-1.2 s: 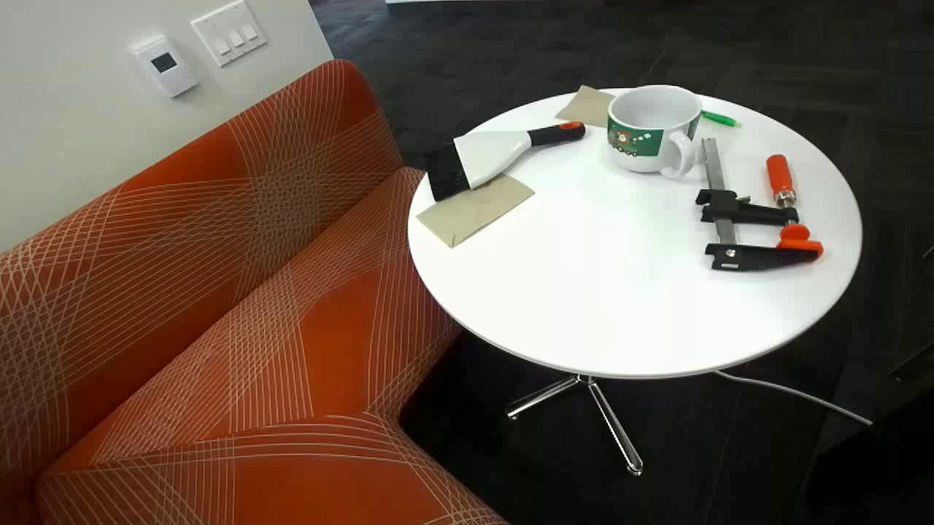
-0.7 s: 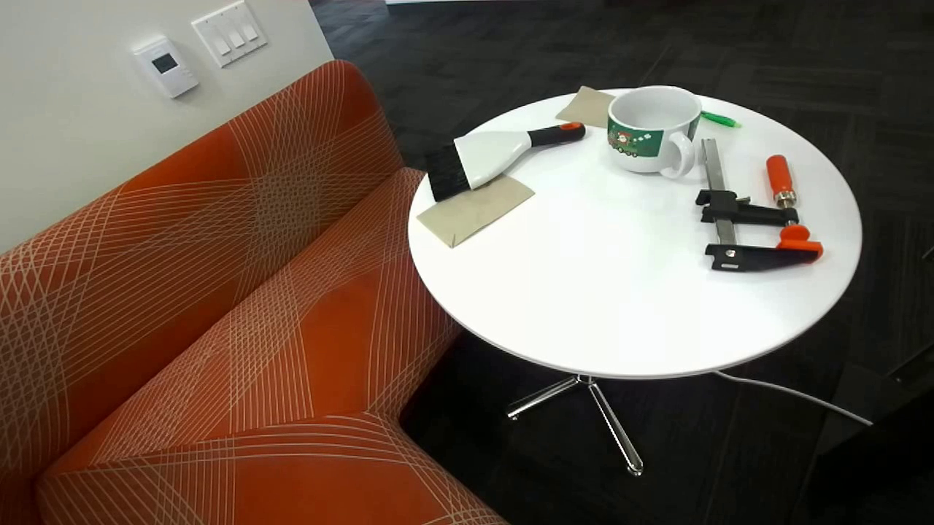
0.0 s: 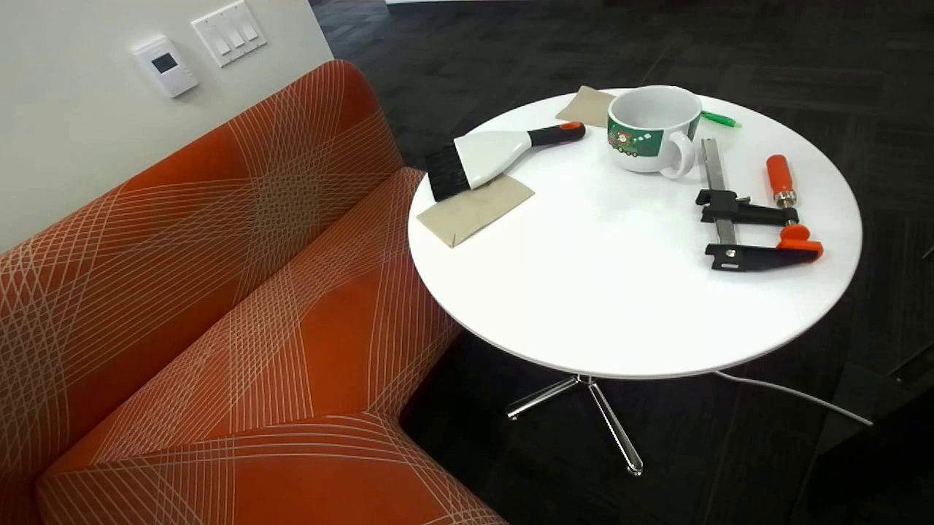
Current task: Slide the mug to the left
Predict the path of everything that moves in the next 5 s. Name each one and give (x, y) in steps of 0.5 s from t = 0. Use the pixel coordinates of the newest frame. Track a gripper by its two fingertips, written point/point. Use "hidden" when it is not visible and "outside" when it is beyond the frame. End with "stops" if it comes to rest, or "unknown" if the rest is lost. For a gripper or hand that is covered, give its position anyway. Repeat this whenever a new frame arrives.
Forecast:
white and green mug: (654, 130) (654, 130) (654, 130) (654, 130) (654, 130) (654, 130) (654, 130) (646, 137) (637, 145) (613, 176) (561, 201)
gripper: outside outside/(651, 15) (682, 52)/(635, 85) (678, 55)/(630, 87) (659, 91)/(611, 120) (644, 115)/(598, 142) (632, 134)/(601, 153) (616, 145)/(610, 149) (609, 157)/(604, 160) (587, 199)/(583, 203) (537, 229)/(534, 235)

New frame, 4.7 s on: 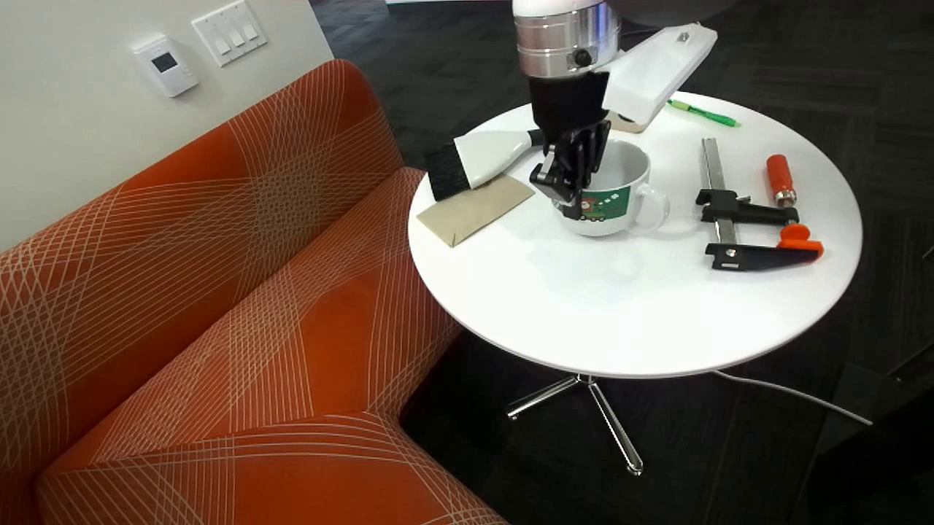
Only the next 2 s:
white and green mug: (603, 188) (540, 207) (507, 213) stops
gripper: (577, 212)/(573, 216) (518, 236)/(515, 241) (488, 244)/(485, 250) (485, 234)/(475, 253) (480, 164)/(451, 213)

